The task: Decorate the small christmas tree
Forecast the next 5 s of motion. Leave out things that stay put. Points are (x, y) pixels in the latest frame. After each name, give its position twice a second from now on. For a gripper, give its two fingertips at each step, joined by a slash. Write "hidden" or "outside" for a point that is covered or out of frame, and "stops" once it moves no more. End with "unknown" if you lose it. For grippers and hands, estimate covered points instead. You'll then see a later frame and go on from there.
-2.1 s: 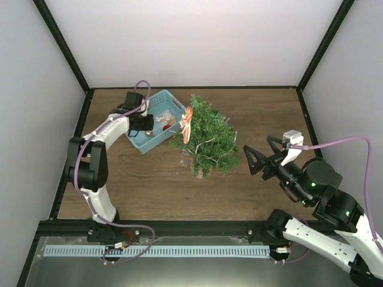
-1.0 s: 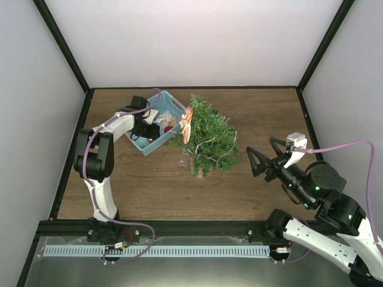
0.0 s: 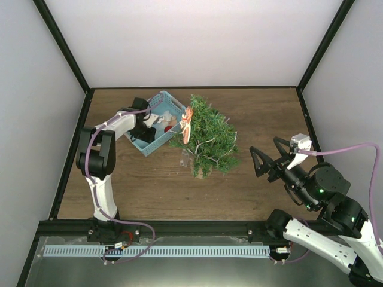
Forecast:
shiny gold bauble: hidden hidden (148, 118) (148, 128) (148, 144) (147, 154) (148, 158) (150, 161) (151, 163) stops
robot's left gripper: (146, 137)/(152, 139) (144, 129)/(150, 131) (143, 116)/(150, 117) (147, 124)/(152, 127) (148, 146)/(151, 152) (148, 151)/(149, 159) (150, 157)/(151, 164) (152, 160)/(152, 167) stops
robot's right gripper: (251, 148)/(274, 138) (251, 148)/(274, 138) (253, 148)/(275, 137) (227, 152)/(240, 134) (213, 149)/(224, 132) (195, 156)/(197, 144) (169, 170)/(168, 162) (159, 170)/(158, 163) (159, 166)/(158, 160) (161, 166)/(159, 160) (164, 168)/(162, 162)

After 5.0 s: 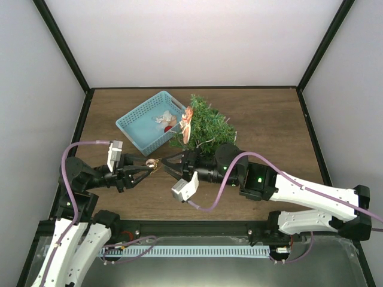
shiny gold bauble: (151, 164) (151, 164) (151, 164) (153, 164) (155, 165) (160, 166) (178, 164) (201, 152) (213, 141) (214, 136) (212, 131)
robot's left gripper: (153, 162)/(154, 169) (154, 163)/(154, 169) (154, 163)/(154, 170) (154, 163)/(154, 169) (156, 164)/(156, 170) (161, 165)/(161, 171) (179, 164)/(179, 170) (205, 150)/(208, 156) (213, 140)/(217, 146) (213, 135)/(219, 139) (210, 130)/(216, 133)
robot's right gripper: (164, 168)/(162, 162) (162, 167)/(161, 164) (161, 168)/(159, 164) (160, 168)/(160, 168) (166, 166)/(166, 166) (179, 165)/(179, 165) (198, 161)/(198, 161) (213, 147)/(213, 147) (222, 134)/(222, 134) (224, 120)/(224, 120) (226, 112)/(226, 112)

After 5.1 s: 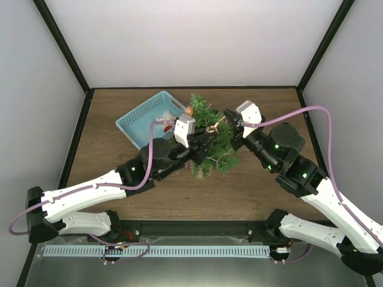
shiny gold bauble: (212, 130) (214, 131) (222, 136) (216, 133) (213, 131) (214, 132) (215, 132) (214, 133) (212, 133) (211, 134) (214, 136)
robot's left gripper: (210, 129)/(216, 133) (212, 130)/(219, 133) (219, 135)/(227, 138) (211, 131)/(219, 133) (209, 131)/(218, 132) (210, 131)/(219, 134) (211, 132)/(220, 134) (211, 132)/(219, 134) (209, 132)/(217, 134) (207, 133)/(218, 135) (203, 134)/(220, 138)

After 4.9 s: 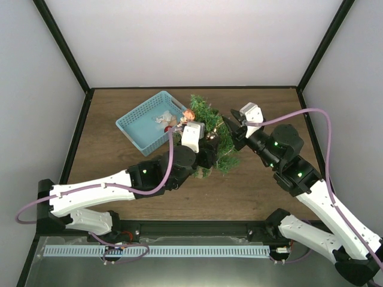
shiny gold bauble: (212, 136) (223, 137) (229, 138) stops
white ribbon bow: (166, 118) (166, 118) (166, 118) (166, 118) (166, 118) (166, 118) (166, 119) (161, 113) (158, 113) (162, 127) (163, 142)
robot's left gripper: (205, 134)/(220, 138) (195, 132)/(212, 136) (167, 127)/(185, 129) (122, 112)/(142, 109) (136, 109)/(144, 107) (157, 112)/(165, 110) (161, 115)/(168, 114) (161, 107)/(161, 107) (155, 100)/(156, 100) (164, 118)/(165, 118) (162, 132)/(163, 132)
robot's right gripper: (224, 117)/(231, 111) (226, 121)/(240, 111) (228, 137)/(246, 121) (235, 161)/(254, 140) (246, 164)/(264, 147) (252, 159)/(272, 142) (247, 157)/(267, 142) (250, 158)/(270, 143) (253, 160)/(274, 144) (253, 161)/(274, 145) (250, 166)/(268, 147)

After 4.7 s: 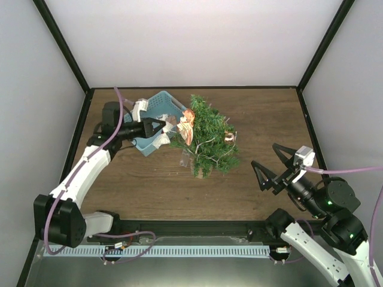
white ribbon bow: (164, 133) (163, 149) (165, 158) (166, 165) (166, 164) (165, 162) (165, 162) (168, 156) (166, 143) (153, 144) (147, 144)
robot's left gripper: (164, 123)/(165, 123) (165, 140)/(165, 141) (169, 159)/(169, 161) (168, 157)/(168, 161) (168, 156)/(168, 159) (168, 154)/(168, 157) (168, 153)/(168, 156) (162, 138)/(166, 151) (136, 132)/(138, 133) (141, 138)/(140, 137) (144, 142)/(145, 140)
robot's right gripper: (253, 162)/(273, 145) (242, 166)/(255, 147) (221, 147)/(222, 143) (191, 150)/(192, 146) (182, 154)/(184, 148) (176, 159)/(179, 153) (174, 161)/(177, 156) (178, 157)/(178, 157) (180, 144)/(181, 144) (165, 153)/(165, 153) (159, 153)/(159, 153)

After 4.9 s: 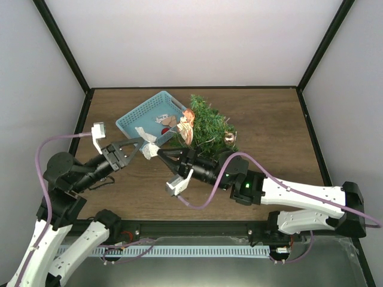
white ribbon bow: (147, 143) (148, 146) (147, 145) (151, 138) (161, 132) (171, 126) (174, 128) (175, 130) stops
robot's left gripper: (143, 141)/(144, 140) (148, 143)/(150, 141) (147, 139)/(147, 139) (146, 131)/(146, 131) (161, 128)/(161, 127) (172, 121)/(173, 120) (176, 123)/(179, 121) (179, 125)/(182, 122) (179, 128)/(182, 124) (182, 130)/(185, 125) (179, 126)/(183, 121)
robot's right gripper: (158, 153)/(158, 153) (158, 153)/(158, 153) (158, 158)/(159, 156) (180, 180)/(190, 146) (210, 177)/(223, 141) (236, 173)/(250, 138) (241, 171)/(256, 139) (249, 165)/(267, 135) stops

